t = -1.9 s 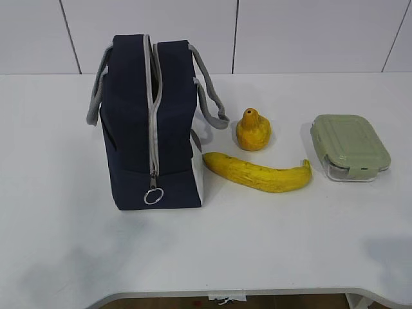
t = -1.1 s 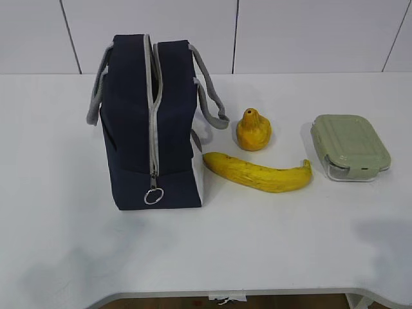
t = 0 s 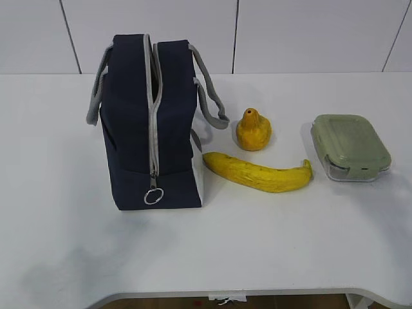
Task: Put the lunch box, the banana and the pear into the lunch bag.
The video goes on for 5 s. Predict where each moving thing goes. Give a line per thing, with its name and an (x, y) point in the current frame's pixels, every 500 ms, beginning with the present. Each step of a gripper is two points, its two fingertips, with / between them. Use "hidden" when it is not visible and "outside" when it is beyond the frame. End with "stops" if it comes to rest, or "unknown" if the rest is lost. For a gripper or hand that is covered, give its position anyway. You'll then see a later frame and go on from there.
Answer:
green-lidded lunch box: (351, 147) (351, 147) (351, 147) (351, 147) (351, 147) (351, 147) (351, 147) (351, 147) (346, 146) (345, 144) (354, 125)
robot's right gripper: outside outside outside outside outside (389, 133)/(401, 148) (364, 139)/(376, 154) (359, 139)/(371, 154) (360, 137)/(368, 149) (360, 136)/(368, 149) (369, 117)/(378, 132)

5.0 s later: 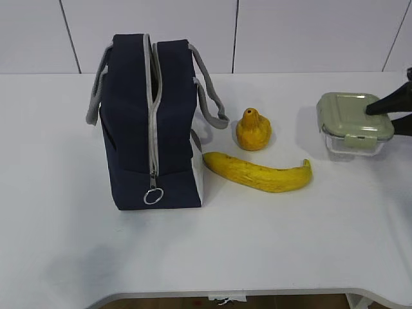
green-lidded lunch box: (355, 124) (306, 77) (257, 30) (221, 21) (189, 23) (177, 39) (172, 60) (156, 73) (154, 101) (153, 113) (152, 124)
robot's left gripper: outside outside outside (46, 59)/(71, 41) (104, 88)/(124, 77) (111, 86)/(111, 85) (107, 88)/(108, 87) (109, 87)/(109, 86) (113, 82)/(114, 82) (114, 96)/(114, 96) (115, 97)/(115, 97)
robot's right gripper: (370, 113)/(379, 128) (350, 50)/(358, 68) outside/(291, 19) outside/(230, 19) outside/(215, 16) (182, 11)/(195, 32) (185, 47)/(199, 60) (171, 61)/(186, 74) (162, 99)/(177, 110) (160, 112)/(174, 123) (160, 122)/(174, 133)

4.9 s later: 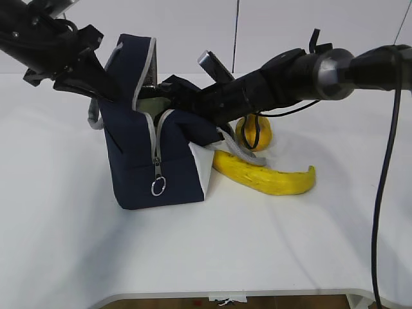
yellow banana: (262, 176) (262, 176) (262, 176) (262, 176) (262, 176) (262, 176) (262, 176) (263, 176) (265, 176) (266, 181) (272, 161)
robot's left gripper: (115, 97)/(115, 97) (114, 99)/(115, 98) (113, 101)/(114, 100) (109, 104)/(110, 104) (104, 109)/(105, 108) (101, 112)/(101, 112) (99, 114)/(100, 114) (98, 116)/(98, 115) stops
robot's right gripper: (160, 122)/(174, 133) (161, 114)/(178, 128) (173, 90)/(192, 99) (216, 65)/(238, 66) (278, 130)/(298, 118) (283, 157)/(296, 140) (277, 172)/(288, 155) (272, 183)/(283, 167) (273, 185)/(281, 174) (274, 188)/(280, 179) (261, 166)/(269, 160)

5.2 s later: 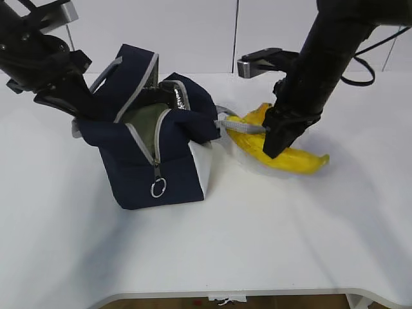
green-lidded lunch box: (147, 128) (147, 128) (147, 128) (148, 128) (149, 129) (152, 130) (155, 132) (158, 134) stops
yellow banana: (275, 150) (302, 101) (321, 59) (217, 34) (164, 58) (146, 79) (135, 80) hidden (149, 116) stops
yellow pear: (259, 122) (267, 112) stops
robot's left gripper: (95, 118)/(96, 118) (95, 118)/(96, 118) (95, 119)/(95, 119) (100, 118)/(101, 117) (104, 114)/(105, 114) (105, 102)/(106, 101) (106, 101)/(106, 101) (111, 95)/(111, 95) (111, 96)/(111, 96) (106, 101)/(107, 100) (103, 103)/(104, 103)
robot's right gripper: (268, 155)/(277, 148) (295, 109)/(305, 100) (324, 58)/(339, 50) (204, 4)/(218, 16) (159, 36)/(170, 52) (146, 49)/(155, 64) (139, 82)/(150, 95) (144, 114)/(159, 126) (154, 99)/(183, 112) (215, 63)/(248, 64) (261, 68)/(293, 67)

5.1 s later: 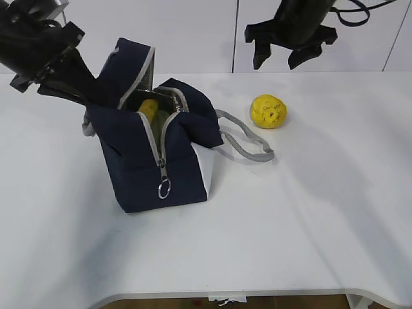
yellow pear: (268, 111) (267, 111) (267, 111) (274, 113) (290, 118) (306, 124) (295, 120) stops
robot's left gripper: (103, 104)/(104, 103) (102, 104)/(103, 104) (102, 105)/(103, 105) (102, 105)/(102, 105) (101, 105)/(102, 105) (97, 109)/(98, 109) (95, 111)/(96, 110) stops
robot's right gripper: (259, 66)/(289, 65) (259, 83)/(287, 83) (258, 90)/(286, 89) (256, 100)/(283, 99) (262, 113)/(290, 113) (251, 97)/(278, 100) (261, 98)/(290, 97) (272, 76)/(302, 73) (280, 89)/(311, 85) (286, 108)/(316, 103) (288, 111)/(313, 106)

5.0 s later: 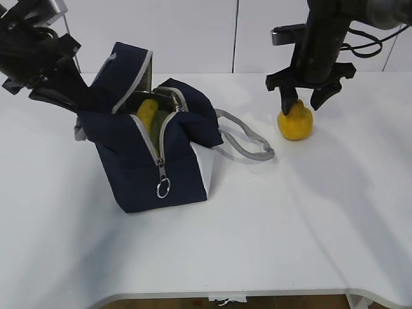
yellow pear: (295, 120) (295, 120) (295, 116) (283, 81) (217, 34) (167, 77) (137, 104) (138, 105) (141, 106) (145, 106) (145, 108)
robot's right gripper: (287, 111)/(313, 106) (289, 108)/(309, 105) (293, 107)/(305, 105) (289, 66)/(301, 66) (231, 9)/(242, 15) (182, 60)/(193, 66) (141, 90)/(152, 96) (136, 93)/(162, 106) (185, 88)/(212, 93) (213, 108)/(240, 108) (215, 122)/(244, 127)

